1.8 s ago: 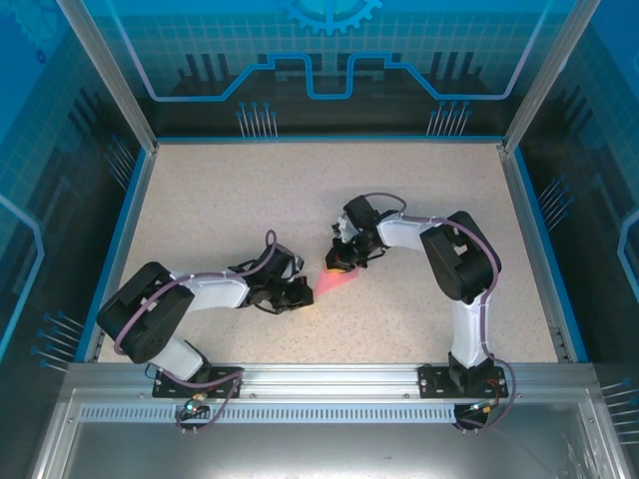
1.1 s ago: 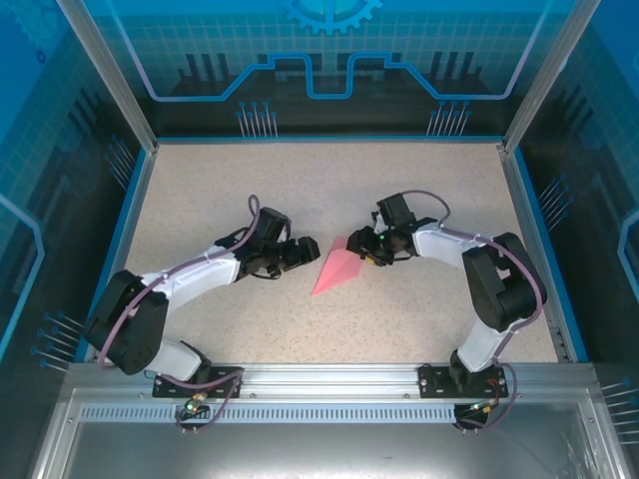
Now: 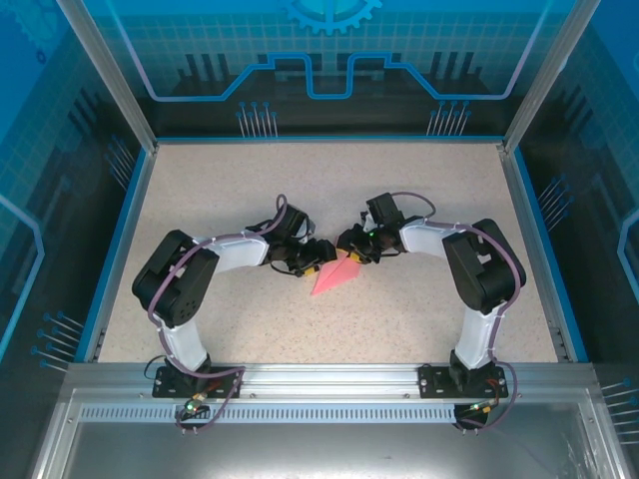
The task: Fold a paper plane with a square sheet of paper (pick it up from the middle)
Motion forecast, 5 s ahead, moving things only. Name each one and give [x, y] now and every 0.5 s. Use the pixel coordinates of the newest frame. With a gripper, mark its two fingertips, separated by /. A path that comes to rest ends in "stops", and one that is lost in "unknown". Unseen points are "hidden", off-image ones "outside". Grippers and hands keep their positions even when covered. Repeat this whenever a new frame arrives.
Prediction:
pink folded paper: [340, 263] [340, 263] [343, 230] [341, 213] [339, 217] [331, 225] [318, 236] [305, 247] [305, 252] [313, 254] [321, 255]
robot's left gripper: [318, 269]/[335, 261] [310, 271]/[331, 259] [303, 254]/[324, 236] [323, 240]/[337, 221] [333, 228]/[335, 224] [316, 230]/[317, 230] [285, 246]/[286, 246] [307, 250]/[333, 245] [252, 254]/[278, 235] [248, 260]/[275, 240] [257, 265]/[282, 244]
robot's right gripper: [338, 249]/[346, 255] [331, 249]/[335, 252] [340, 229]/[340, 229] [336, 205]/[336, 206] [333, 208]/[333, 209] [355, 206]/[367, 218] [373, 231]/[393, 240] [364, 245]/[385, 252] [296, 267]/[309, 266] [299, 277]/[310, 274] [322, 264]/[333, 262]

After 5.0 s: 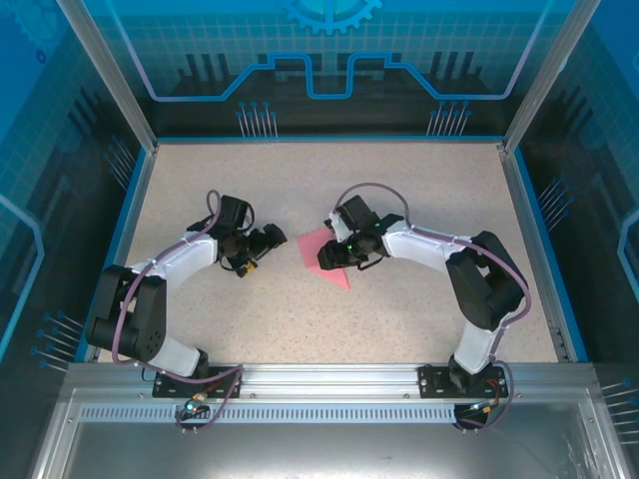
robot's left gripper: [257, 264]/[282, 244] [281, 268]/[303, 249] [297, 274]/[312, 262] [308, 270]/[317, 263] [312, 269]/[320, 263] [317, 264]/[322, 259] [320, 260]/[324, 257] [322, 256]/[322, 256] [323, 262]/[323, 262] stops
robot's right gripper: [322, 264]/[333, 262] [325, 262]/[335, 263] [332, 261]/[340, 263] [335, 259]/[342, 263] [335, 258]/[342, 262] [335, 258]/[342, 262] [335, 259]/[342, 263] [335, 259]/[344, 262] [333, 269]/[349, 259] [327, 278]/[339, 265] [329, 270]/[334, 264]

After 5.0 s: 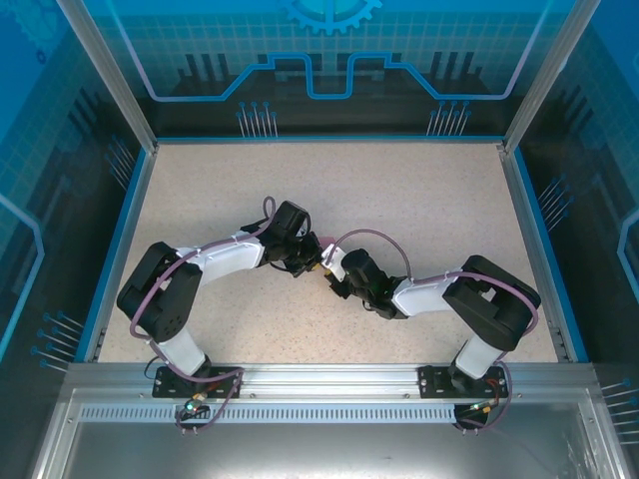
robot's left gripper: [323, 262]/[323, 262] [316, 257]/[318, 256] [319, 257]/[319, 257] [318, 259]/[318, 259] [318, 259]/[318, 259] [293, 246]/[304, 235] [308, 262]/[313, 256] [324, 262]/[327, 258] [330, 267]/[332, 265] stops
robot's right gripper: [330, 269]/[334, 264] [331, 269]/[333, 266] [326, 270]/[331, 264] [324, 268]/[330, 261] [325, 265]/[328, 262] [330, 262]/[330, 262] [331, 258]/[331, 258] [338, 269]/[338, 269] [338, 272]/[338, 272] [338, 271]/[341, 271] [343, 275]/[348, 274]

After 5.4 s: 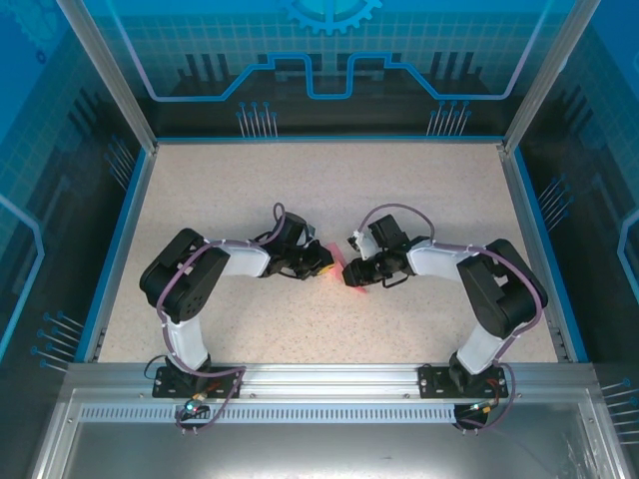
robot's left gripper: [332, 266]/[334, 264] [333, 263]/[335, 261] [333, 268]/[336, 266] [336, 272]/[338, 271] [337, 272]/[338, 271] [337, 272]/[339, 271] [337, 272]/[339, 271] [337, 271]/[339, 270] [341, 275]/[344, 273] stops
robot's right gripper: [344, 280]/[350, 279] [347, 281]/[347, 281] [343, 278]/[343, 278] [344, 280]/[344, 280] [344, 281]/[345, 282] [344, 281]/[347, 282] [348, 284]/[352, 285] [349, 288]/[350, 288] [348, 288]/[349, 288] [347, 287]/[349, 288] [352, 291]/[355, 292]

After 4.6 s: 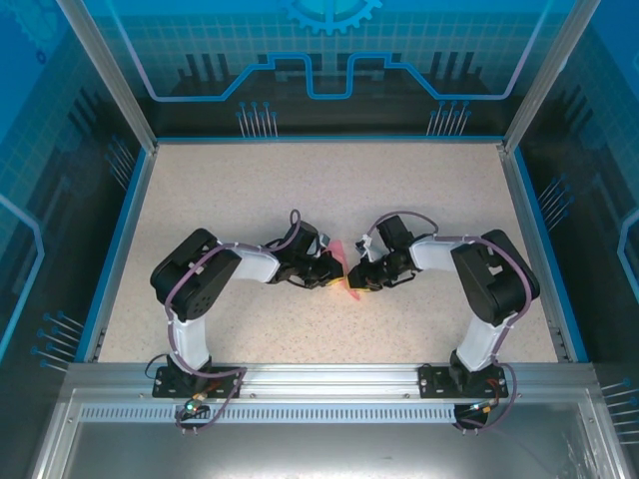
robot's left gripper: [342, 278]/[344, 277] [342, 278]/[343, 277] [341, 278]/[343, 277] [341, 278]/[343, 277] [341, 278]/[341, 278] [341, 279]/[341, 279] [341, 279]/[341, 279] [336, 275]/[339, 274] [328, 265]/[331, 264] [327, 262]/[329, 262] [313, 252]/[316, 251]
robot's right gripper: [347, 287]/[351, 288] [353, 293]/[355, 293] [356, 289]/[359, 289] [348, 287]/[348, 287] [353, 294]/[353, 294] [368, 312]/[368, 312] [347, 284]/[347, 284] [348, 289]/[348, 289] stops

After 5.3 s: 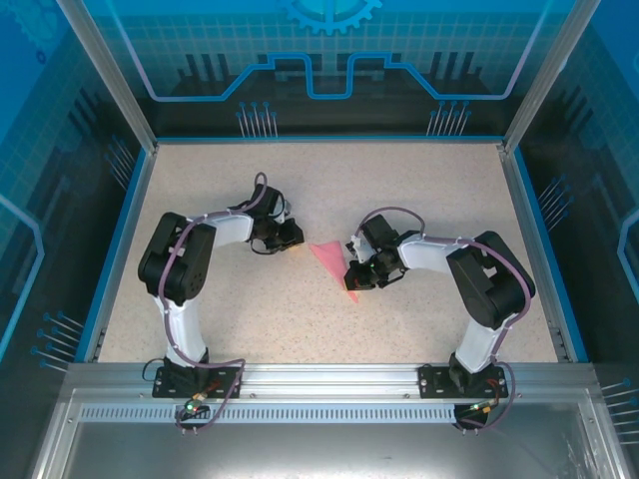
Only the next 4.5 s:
robot's left gripper: [298, 243]/[301, 242] [314, 251]/[317, 250] [325, 261]/[327, 260] [326, 254]/[326, 254] [326, 254]/[327, 254] [326, 254]/[326, 254] [327, 254]/[327, 254] [322, 250]/[336, 246] [317, 254]/[338, 249] [315, 263]/[332, 259]
robot's right gripper: [349, 289]/[349, 289] [341, 286]/[341, 286] [340, 285]/[340, 285] [339, 285]/[339, 285] [327, 268]/[327, 268] [333, 278]/[333, 278] [349, 300]/[349, 300] [359, 267]/[374, 267] [369, 254]/[396, 257] [372, 256]/[398, 259]

